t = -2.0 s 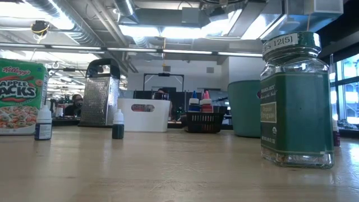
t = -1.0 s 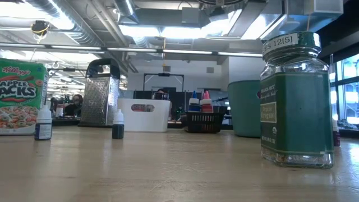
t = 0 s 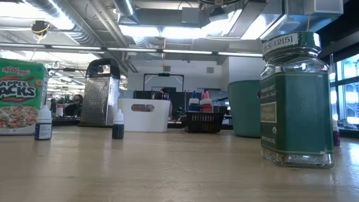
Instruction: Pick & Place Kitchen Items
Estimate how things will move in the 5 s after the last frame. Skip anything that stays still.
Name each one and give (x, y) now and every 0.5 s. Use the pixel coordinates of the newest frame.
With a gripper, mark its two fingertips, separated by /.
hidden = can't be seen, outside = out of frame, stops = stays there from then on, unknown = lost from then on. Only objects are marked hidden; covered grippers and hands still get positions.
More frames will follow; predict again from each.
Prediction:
shiny cylindrical spice shaker: hidden hidden hidden (181, 3) (148, 20) (133, 57) (132, 71) (134, 81) (137, 90) (139, 97) (139, 98)
robot's left gripper: outside outside outside outside (153, 19)/(161, 12) (137, 53)/(144, 48) (136, 70)/(141, 66) (140, 74)/(143, 71) (141, 86)/(143, 83) (144, 91)/(146, 88) (143, 91)/(146, 88)
robot's right gripper: outside outside outside/(235, 1) outside outside outside (248, 12)/(248, 3) (242, 19)/(243, 8) (239, 24)/(241, 12) stops

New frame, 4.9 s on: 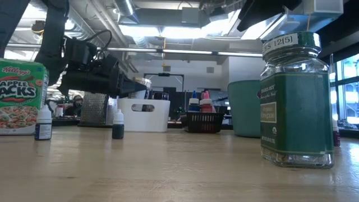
shiny cylindrical spice shaker: (139, 98) (139, 100) (139, 101) (139, 102) (139, 103) (139, 104) (138, 106) (138, 107) stops
robot's left gripper: (143, 91)/(146, 88) (143, 92)/(146, 89) (143, 94)/(145, 92) (142, 95)/(145, 92) (142, 96)/(145, 93) (142, 97)/(145, 95) (142, 97)/(145, 96) (142, 97)/(145, 95) (143, 88)/(146, 85) (140, 59)/(140, 54) (142, 47)/(139, 41)
robot's right gripper: (239, 26)/(240, 15) (239, 27)/(240, 16) (238, 30)/(239, 19) (238, 30)/(238, 19) (236, 28)/(236, 18) (235, 28)/(235, 18) (232, 32)/(231, 23) (232, 32)/(231, 23) (232, 32)/(231, 23) (234, 30)/(232, 22) (237, 26)/(234, 18)

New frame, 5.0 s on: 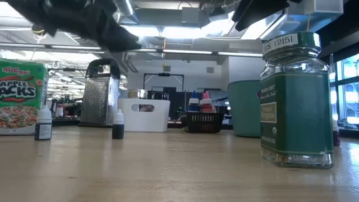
robot's left gripper: (142, 46)/(138, 38) (133, 27)/(121, 14) (121, 50)/(102, 37) (114, 79)/(95, 71) (128, 104)/(107, 104) (129, 116)/(111, 120) (130, 122)/(113, 127) (126, 124)/(109, 129) (128, 127)/(112, 132) (126, 134)/(111, 139) (125, 136)/(112, 140)
robot's right gripper: (237, 25)/(234, 17) (239, 24)/(235, 16) (248, 10)/(241, 6) (249, 5)/(241, 4) outside outside stops

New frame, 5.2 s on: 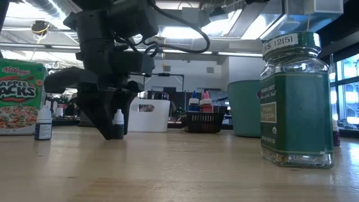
small dark green dropper bottle: (118, 125) (116, 125) (127, 109) (150, 72) (177, 56) (193, 71) (197, 94) (194, 104) (193, 110) (192, 113) (190, 115)
robot's left gripper: (124, 136)/(112, 140) (122, 137)/(114, 140) (130, 122)/(125, 123) (153, 84)/(150, 84) (187, 54)/(185, 53) (202, 82)/(201, 82) (200, 102)/(199, 102) (196, 109)/(196, 109) (194, 117)/(193, 117) (191, 120)/(190, 120) (192, 120)/(191, 120)

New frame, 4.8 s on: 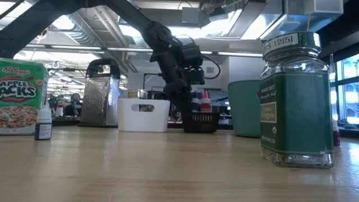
robot's left gripper: (192, 120)/(191, 120) (192, 120)/(191, 119) (192, 112)/(191, 112) (190, 91)/(190, 90) (164, 74)/(162, 71) (152, 61)/(151, 59) (157, 57)/(156, 54) (160, 53)/(158, 49) (161, 51)/(159, 47) (163, 48)/(162, 44) (163, 48)/(162, 44)
robot's right gripper: outside outside outside outside (350, 32)/(304, 41) (346, 35)/(301, 49) (341, 67)/(309, 73) (336, 84)/(311, 88) (323, 104)/(301, 104) (320, 107)/(299, 106) (321, 108)/(300, 107)

